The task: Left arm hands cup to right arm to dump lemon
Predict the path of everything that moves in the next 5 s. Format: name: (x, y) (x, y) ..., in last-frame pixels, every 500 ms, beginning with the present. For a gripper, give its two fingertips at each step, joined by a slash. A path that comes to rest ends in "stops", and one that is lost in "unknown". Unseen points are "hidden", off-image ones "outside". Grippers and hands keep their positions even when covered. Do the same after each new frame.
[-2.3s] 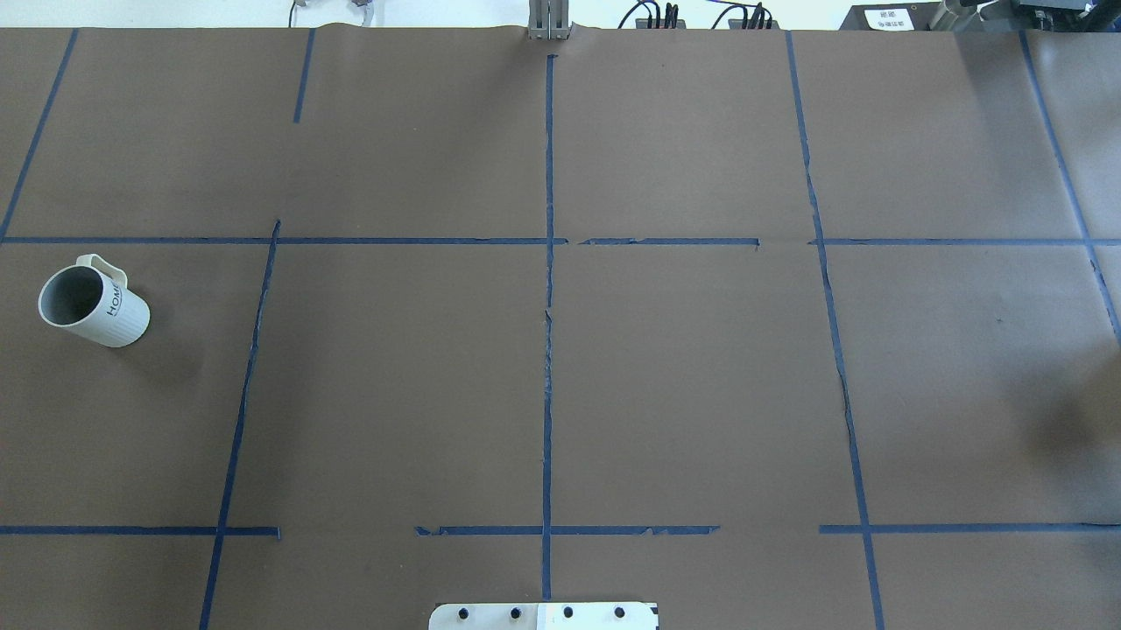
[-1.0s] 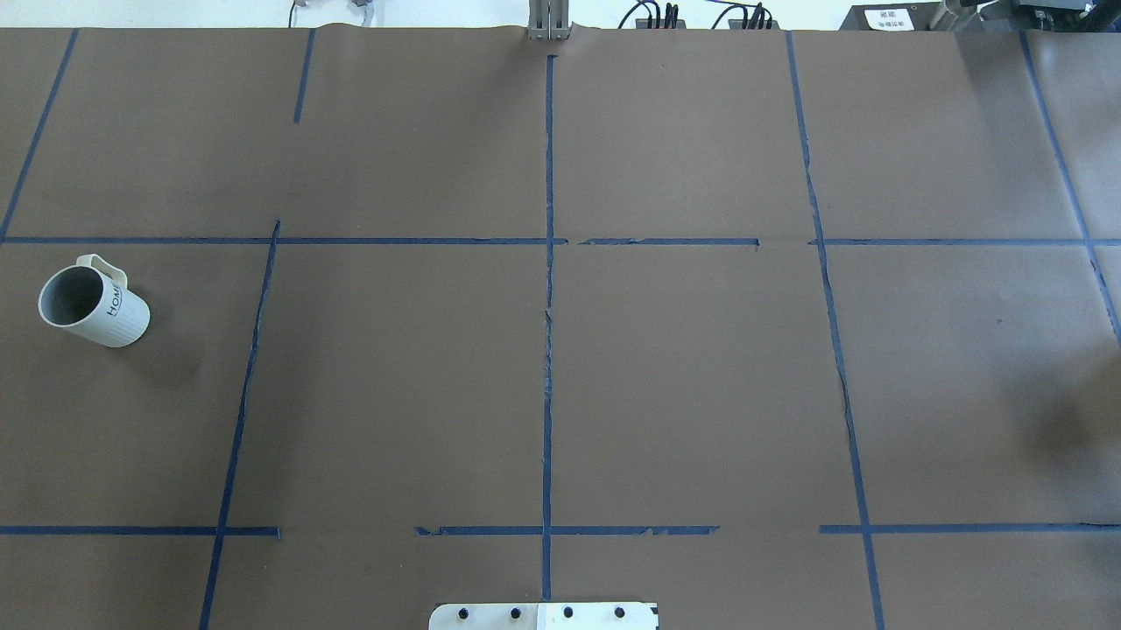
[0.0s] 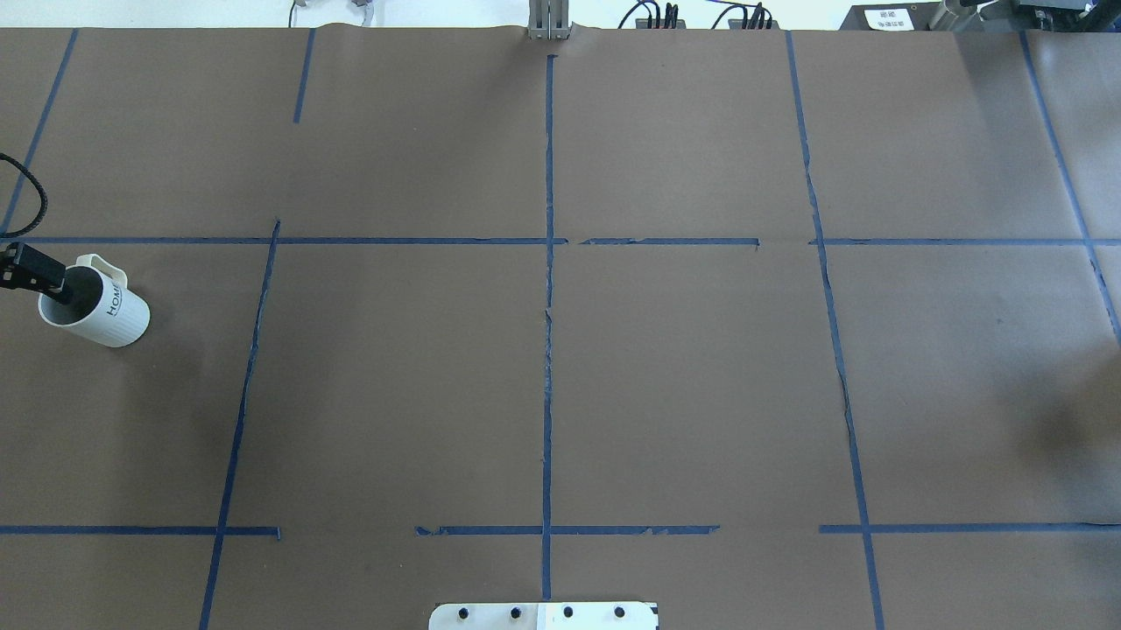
white mug: (95, 303) (96, 302) (100, 301) (269, 258) (421, 250) (570, 226) (620, 204) (636, 201) (640, 209) (635, 234) (644, 267)
yellow lemon: hidden hidden hidden hidden hidden (569, 235) (618, 213) (634, 210) (639, 217) (634, 241) (642, 273)
robot's left gripper: outside/(59, 295) (2, 304)/(68, 299) (55, 295)/(73, 292) (228, 254)/(231, 253) (434, 256)/(437, 255) (539, 227)/(542, 226) (590, 203)/(593, 202) (604, 202)/(608, 201) (601, 209)/(604, 208) (592, 236)/(595, 235) (602, 272)/(605, 270)
robot's right gripper: outside outside outside (1043, 286)/(1106, 275) (906, 203)/(967, 194) (762, 202)/(832, 184) (667, 262)/(740, 235) (624, 311)/(698, 280) (619, 302)/(697, 273) stops

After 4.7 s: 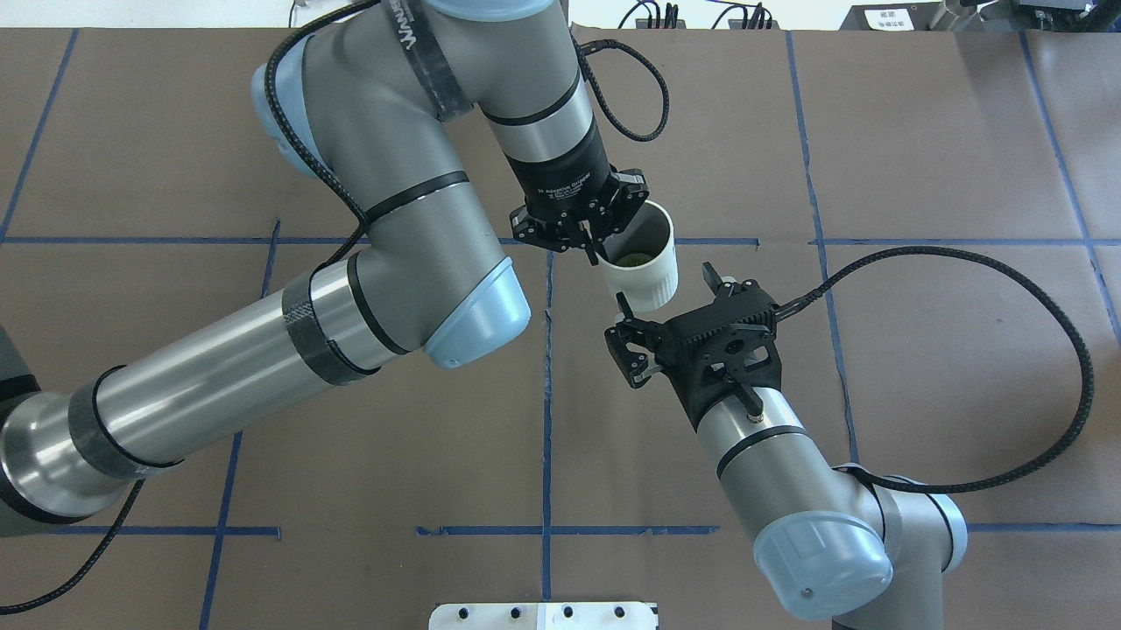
white mug: (639, 256) (647, 274) (652, 285) (659, 298) (663, 304) (728, 303) (844, 308) (1048, 296) (1107, 297) hidden hidden
yellow lemon: (638, 263) (645, 279) (650, 291) (658, 308) (662, 315) (722, 320) hidden hidden hidden hidden hidden
robot's left gripper: (595, 255)/(599, 254) (605, 276)/(608, 275) (610, 289)/(614, 288) (621, 308)/(624, 307) (623, 313)/(633, 310) (569, 272)/(640, 250) (505, 267)/(590, 239) (488, 265)/(571, 237) stops
robot's right gripper: (621, 297)/(700, 269) (618, 311)/(695, 281) (618, 315)/(693, 282) (620, 316)/(695, 283) (624, 318)/(691, 288) (674, 320)/(741, 295) (820, 314)/(878, 303) (1001, 306)/(1056, 296) (1111, 300)/outside outside outside

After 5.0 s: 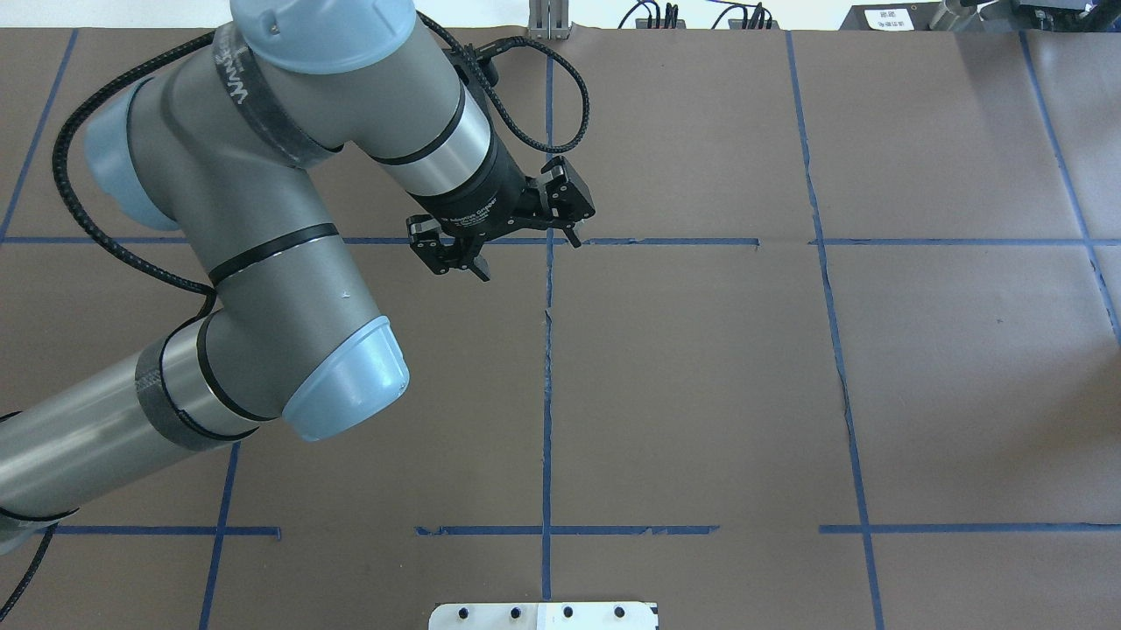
white mug: hidden hidden hidden hidden hidden hidden hidden (1018, 118) (888, 140) (715, 172) (669, 200)
robot's left gripper: (489, 271)/(571, 241) (488, 271)/(571, 241) (487, 271)/(569, 241) (487, 270)/(569, 240) (485, 270)/(568, 240) (485, 270)/(568, 240) (485, 270)/(568, 239) (485, 269)/(569, 238) (485, 267)/(569, 236) (478, 255)/(562, 224) (484, 243)/(566, 211)
robot's right gripper: outside outside outside outside outside outside outside (984, 94)/(978, 137) (788, 146)/(827, 160) (656, 183)/(716, 186) (597, 232)/(663, 221)

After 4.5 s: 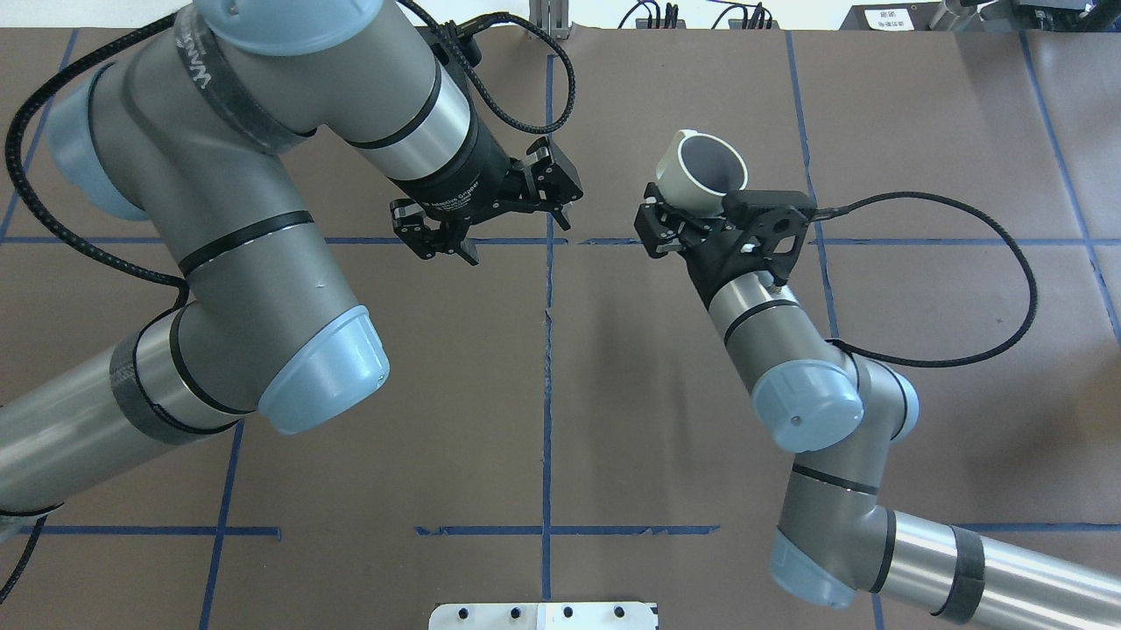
white mug: (699, 175) (666, 202) (633, 230) (615, 245) (615, 245) (615, 243) (614, 238) (575, 195) (445, 210) (300, 248) (146, 294)
robot's left gripper: (478, 254)/(562, 223) (486, 241)/(568, 209) (520, 236)/(600, 201) (530, 255)/(608, 222) (551, 258)/(597, 239) (571, 252)/(574, 250) (570, 241)/(573, 240) (526, 186)/(530, 184) (390, 216)/(393, 215) (209, 251)/(212, 251) (64, 288)/(67, 288)
robot's right gripper: (648, 189)/(708, 190) (594, 235)/(660, 223) (581, 249)/(650, 234) (580, 253)/(650, 237) (580, 253)/(649, 236) (579, 257)/(650, 238) (586, 283)/(660, 262) (610, 299)/(681, 277) (644, 271)/(715, 252) (682, 223)/(752, 207) (779, 171)/(849, 161)

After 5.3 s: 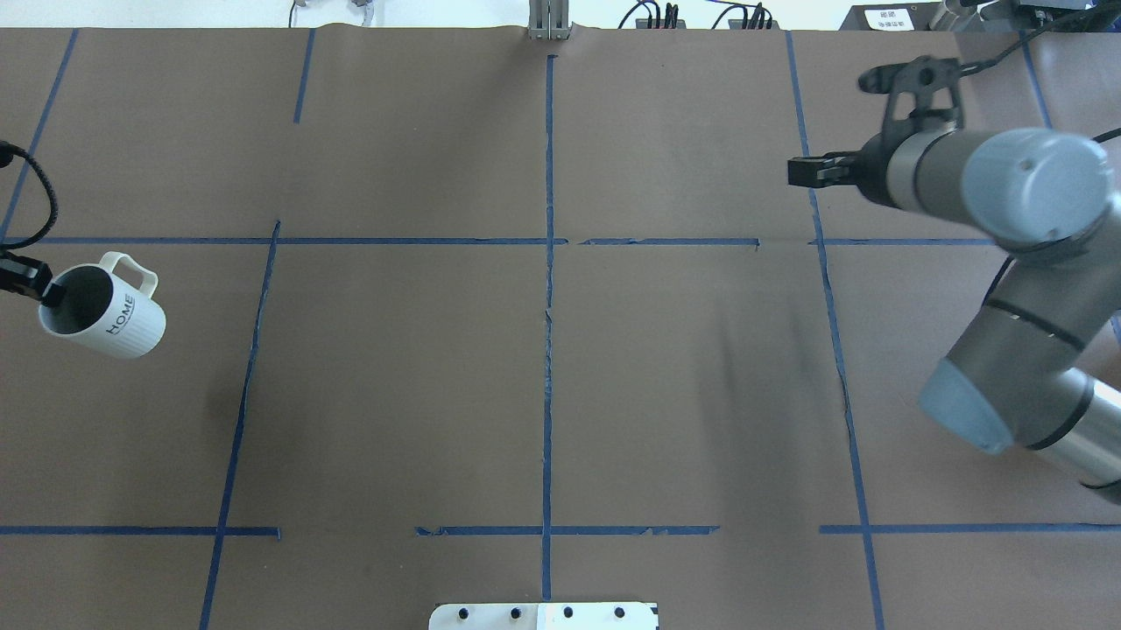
white mug: (105, 308) (90, 319) (82, 327) stops
robot's left gripper: (28, 309)/(30, 309) (24, 318)/(26, 318) (30, 316)/(32, 317) (24, 318)/(38, 319) outside/(16, 263) outside outside outside outside outside outside
robot's right gripper: (865, 150)/(937, 146) (1021, 161)/(1095, 161) (1115, 209)/outside (1119, 218)/outside outside outside outside outside outside outside outside

